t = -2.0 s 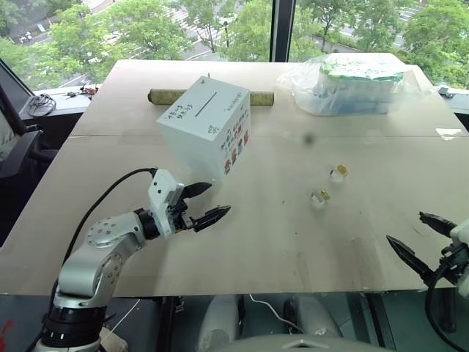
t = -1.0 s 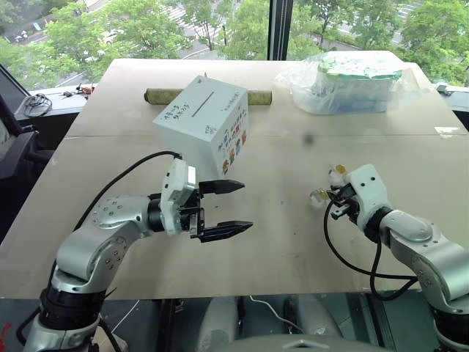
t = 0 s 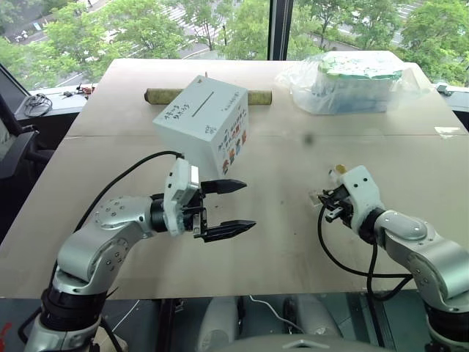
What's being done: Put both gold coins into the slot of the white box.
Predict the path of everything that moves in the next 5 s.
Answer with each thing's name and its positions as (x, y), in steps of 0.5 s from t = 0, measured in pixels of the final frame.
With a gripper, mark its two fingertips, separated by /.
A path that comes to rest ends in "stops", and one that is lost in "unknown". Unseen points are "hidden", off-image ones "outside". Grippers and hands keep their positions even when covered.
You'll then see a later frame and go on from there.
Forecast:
gold coin: (324, 194) (324, 194) (324, 194) (317, 192) (299, 187) (282, 181) (274, 181) (270, 174) (253, 137) (200, 56) hidden
left gripper: (248, 185)/(256, 222) (247, 188)/(256, 225) (246, 190)/(255, 228) (249, 187)/(257, 222) (256, 179)/(262, 204) (264, 171)/(268, 187) (268, 173)/(271, 183) (268, 171)/(270, 176) (252, 133)/(254, 137) (199, 60)/(201, 64) (197, 95)/(200, 98)
right gripper: (318, 196)/(324, 191) (319, 196)/(325, 191) (320, 199)/(326, 193) (314, 197)/(319, 191) (297, 191)/(302, 185) (281, 185)/(286, 179) (272, 186)/(278, 179) (270, 188)/(279, 173) (282, 192)/(301, 151) (321, 161)/(344, 114) (327, 153)/(350, 104)

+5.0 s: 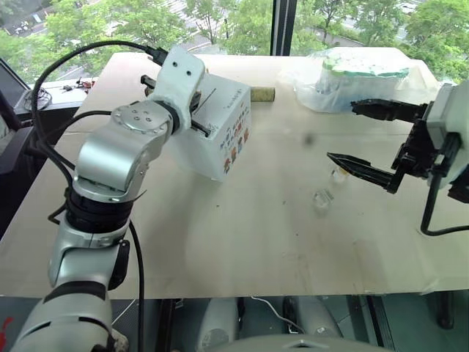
gold coin: (341, 169) hidden (341, 169) (341, 169) (341, 169) (343, 168) (343, 162) (341, 150) (289, 150) (288, 154) (284, 150)
left gripper: (197, 95)/(200, 98) (204, 100)/(207, 102) (203, 79)/(226, 98) (239, 119)/(255, 140) (267, 165)/(273, 194) (265, 163)/(273, 192) (265, 159)/(274, 186) (267, 151)/(276, 174) (281, 140)/(286, 155) (286, 144)/(287, 149) (282, 133)/(289, 153)
right gripper: (327, 153)/(350, 104) (328, 161)/(350, 111) (330, 168)/(352, 122) (336, 170)/(356, 143) (339, 172)/(358, 162) (341, 170)/(350, 165) (341, 164)/(346, 160) (339, 152)/(344, 148) (286, 153)/(293, 145) (287, 157)/(294, 149) (285, 156)/(289, 145)

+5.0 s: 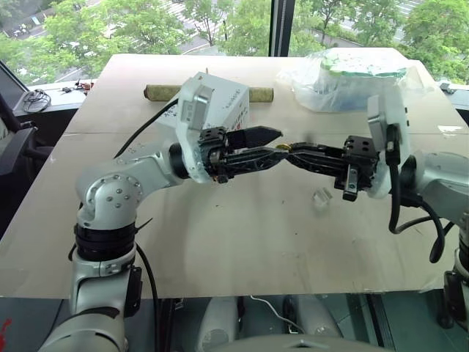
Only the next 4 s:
gold coin: (284, 150) (284, 150) (286, 153) (274, 131) (222, 82) (207, 91) hidden hidden hidden
left gripper: (282, 133)/(289, 153) (284, 142)/(287, 153) (282, 147)/(284, 152) (269, 126)/(271, 130) (220, 78)/(223, 81) (203, 90)/(206, 92) (217, 100)/(222, 105) (243, 108)/(252, 117) (258, 146)/(267, 158)
right gripper: (285, 156)/(289, 145) (284, 155)/(290, 146) (283, 156)/(290, 147) (294, 169)/(307, 140) (337, 153)/(359, 112) (350, 143)/(374, 99) (354, 146)/(377, 102) (360, 150)/(383, 106) (368, 158)/(391, 119)

